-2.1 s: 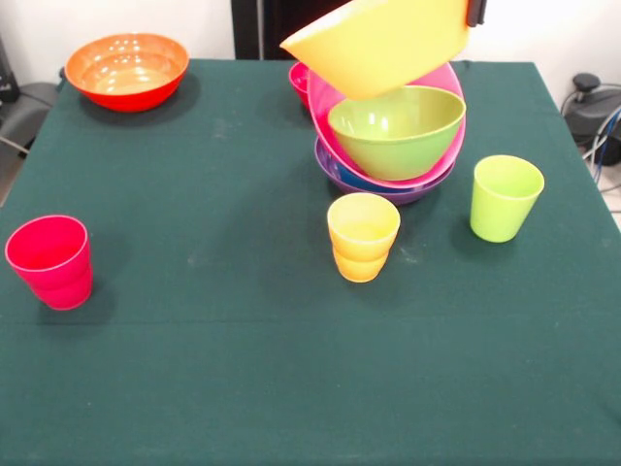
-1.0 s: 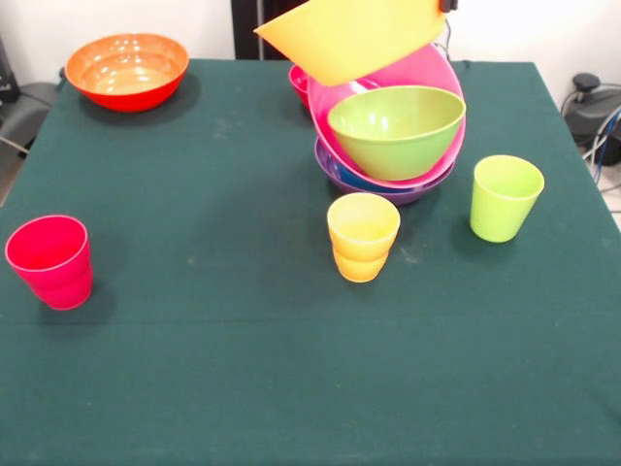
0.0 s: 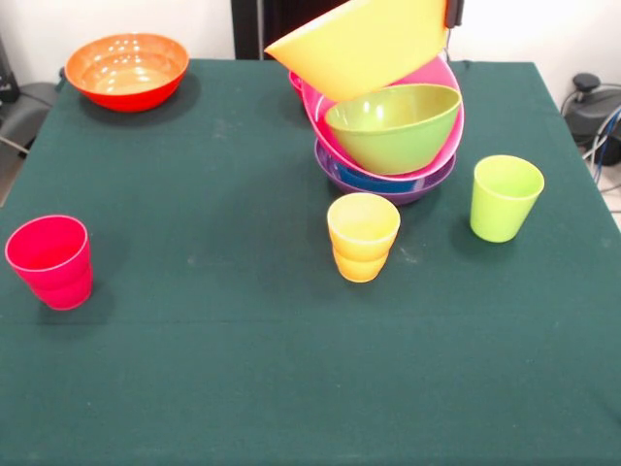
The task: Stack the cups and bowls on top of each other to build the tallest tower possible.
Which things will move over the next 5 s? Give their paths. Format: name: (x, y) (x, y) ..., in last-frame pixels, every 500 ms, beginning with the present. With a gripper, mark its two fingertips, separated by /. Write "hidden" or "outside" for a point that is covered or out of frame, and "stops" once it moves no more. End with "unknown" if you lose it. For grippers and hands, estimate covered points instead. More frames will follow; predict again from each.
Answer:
large yellow-orange bowl: (363, 37) (376, 36) (381, 34) (376, 32) (362, 34) (366, 45) (369, 47) (428, 124) (462, 169) (486, 205) (481, 198)
green bowl: (393, 127) (392, 126) (392, 126) (391, 124) (388, 119) (388, 119) (390, 123) (397, 116) (390, 113) stops
light green cup: (506, 198) (506, 198) (506, 198) (506, 198) (506, 198) (506, 198) (506, 198) (506, 198) (553, 198) (596, 194) (596, 193)
gripper: (450, 24)/(450, 24) (462, 23)/(462, 23) (470, 21)/(470, 21) (460, 22)/(460, 22) (439, 32)/(439, 32) (445, 42)/(445, 42) (451, 42)/(449, 42) (473, 43)/(429, 36) (471, 39)/(428, 32) (467, 39)/(423, 31) (467, 39)/(423, 31)

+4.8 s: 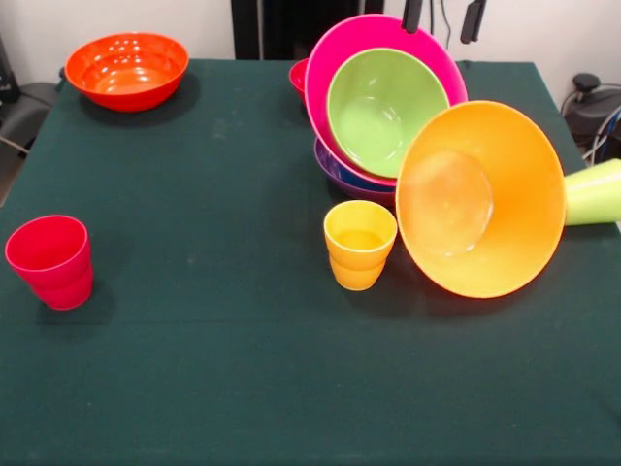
gripper: (467, 39)/(423, 31) (466, 39)/(422, 31) (467, 40)/(423, 32) (464, 59)/(421, 50) (459, 70)/(418, 61) (442, 31)/(397, 24) outside outside outside outside outside

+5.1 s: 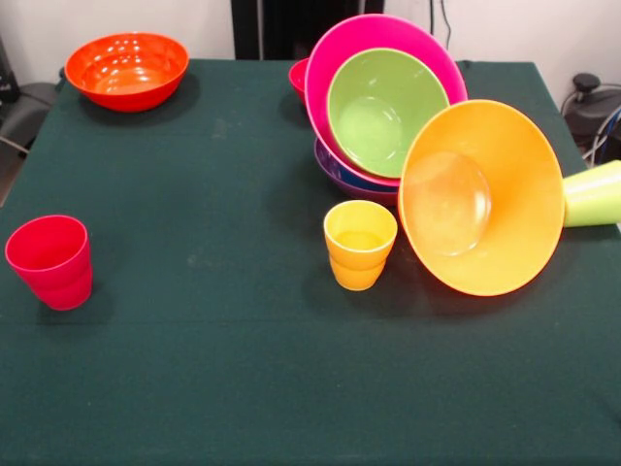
large yellow-orange bowl: (481, 197) (481, 197) (486, 203) (495, 212) stops
large pink bowl: (387, 100) (387, 100) (394, 101) (407, 102) stops
green bowl: (389, 113) (389, 113) (396, 113) (409, 115) stops
blue bowl: (381, 161) (381, 161) (387, 162) (397, 162) stops
shallow purple bowl: (384, 161) (384, 161) (389, 162) (397, 162) stops
gripper: outside outside (303, 45)/(272, 42) (326, 61)/(295, 60) (325, 61)/(294, 60) (302, 41)/(270, 40) outside outside outside (246, 9)/(215, 9) (225, 7)/(195, 6)

